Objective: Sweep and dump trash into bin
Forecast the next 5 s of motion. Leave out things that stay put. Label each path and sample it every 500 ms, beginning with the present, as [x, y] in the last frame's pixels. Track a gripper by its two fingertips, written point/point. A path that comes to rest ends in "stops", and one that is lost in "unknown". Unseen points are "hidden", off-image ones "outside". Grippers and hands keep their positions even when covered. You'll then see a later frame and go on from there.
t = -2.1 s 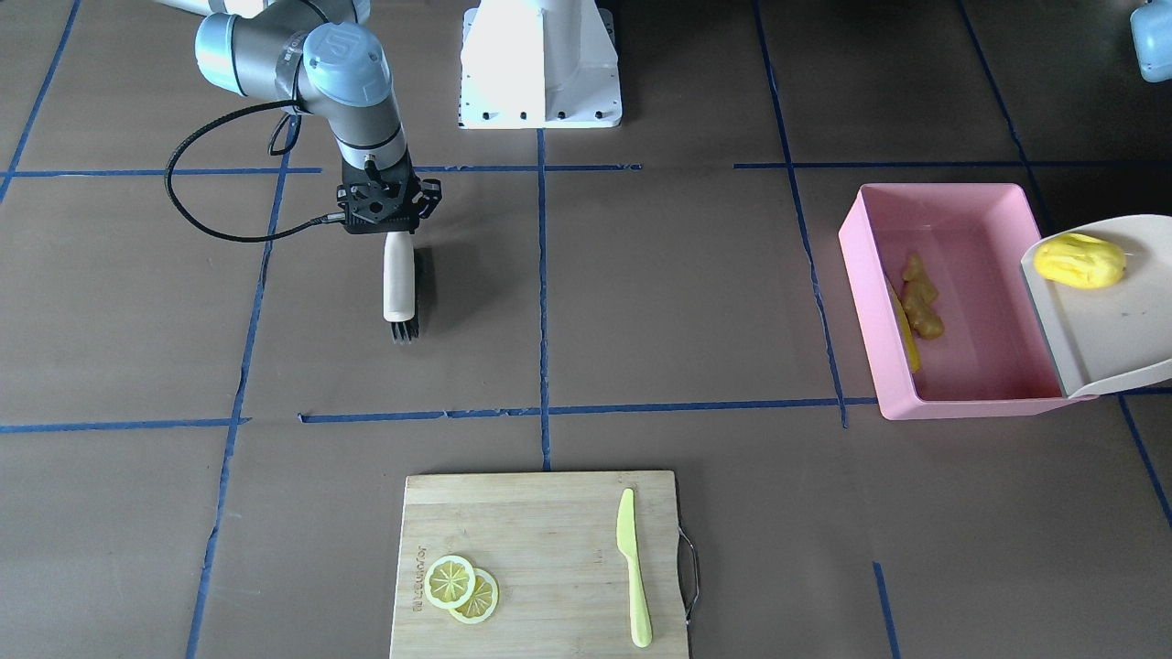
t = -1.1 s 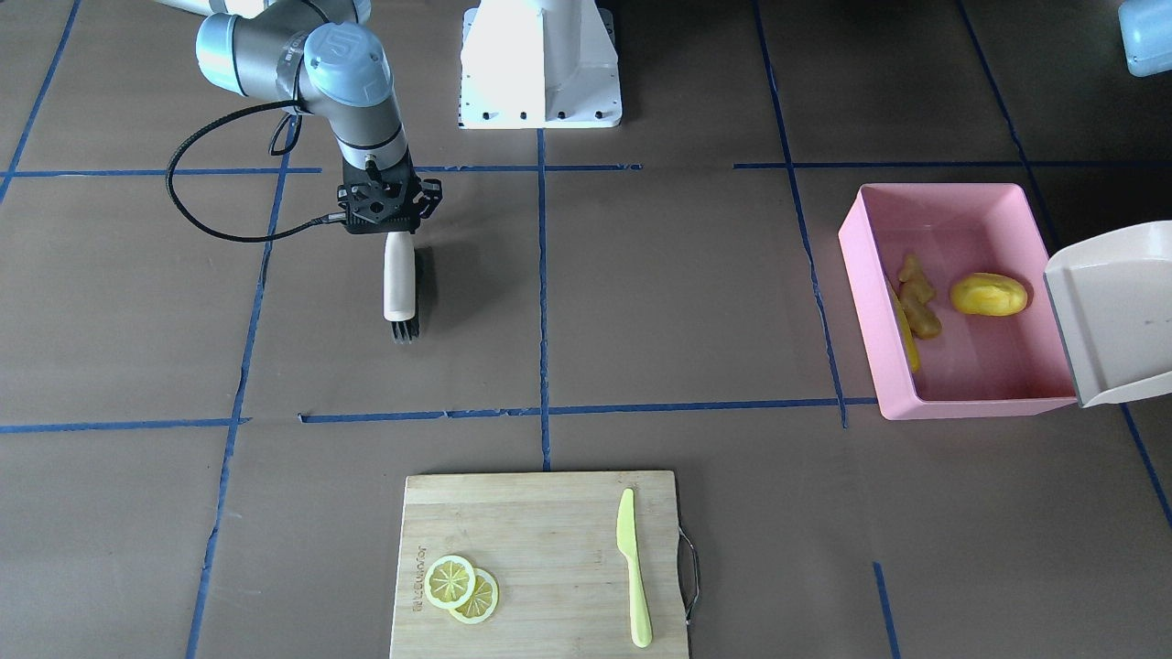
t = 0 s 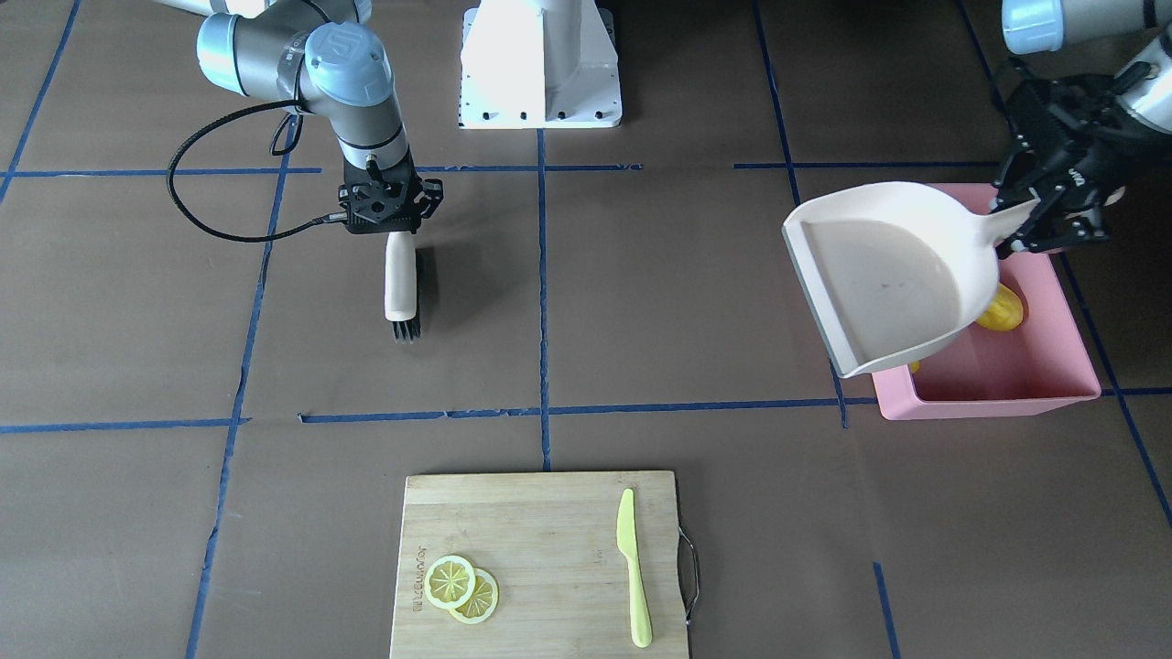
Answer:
white dustpan: [905, 271] [810, 259] [715, 246] [656, 242] [637, 246] [618, 251] stops
robot's left gripper: [1004, 257]/[991, 234] [852, 238]/[846, 216] [765, 232]/[761, 211] [704, 257]/[700, 237] [679, 256]/[675, 238] [669, 259]/[666, 241] [674, 271]/[666, 221] [690, 234]/[678, 179] [769, 245]/[742, 188] [976, 286]/[915, 236] outside/[1144, 243]

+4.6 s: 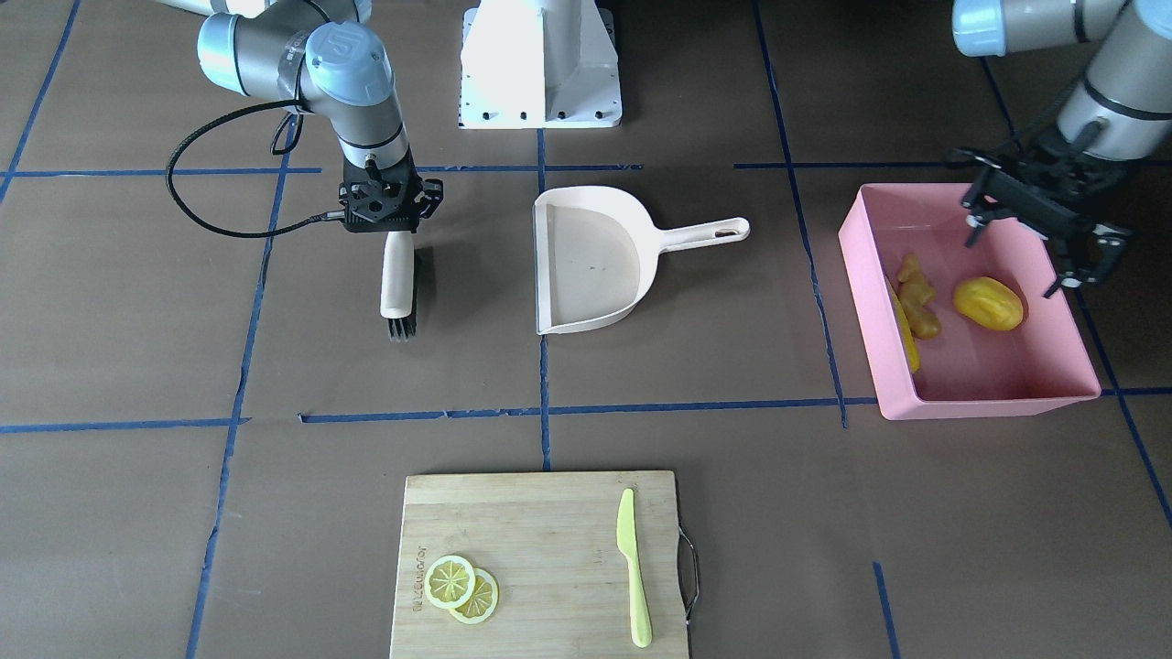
white brush with black bristles: [397, 267] [396, 269] [395, 271] [367, 276] [232, 292] hidden hidden hidden [27, 275] [36, 265] [38, 262]
robot's left gripper: [1049, 291]/[978, 246] outside outside outside outside outside outside stops
robot's right gripper: [414, 227]/[397, 228] [415, 226]/[398, 228] [416, 226]/[399, 228] [406, 235]/[389, 236] [290, 254]/[271, 256] [98, 259]/[76, 263] outside [26, 246]/[7, 246] [58, 243]/[38, 244] [78, 237]/[19, 241] [20, 215]/outside

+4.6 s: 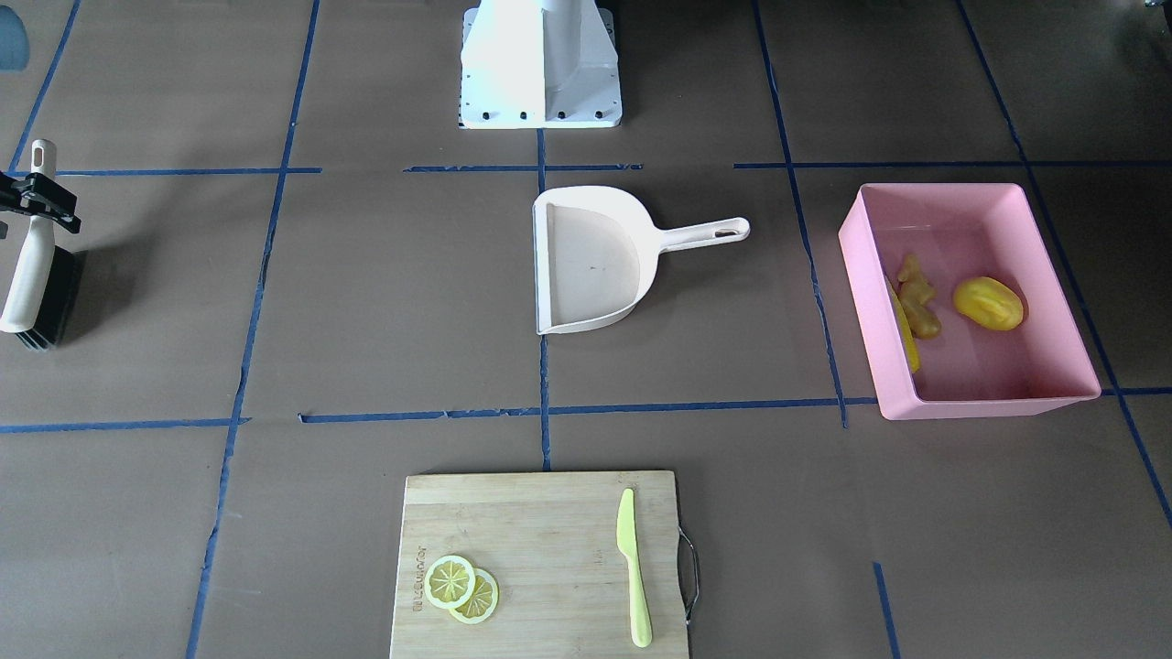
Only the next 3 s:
robot's right gripper: [75, 232]/[10, 238] outside outside outside stops

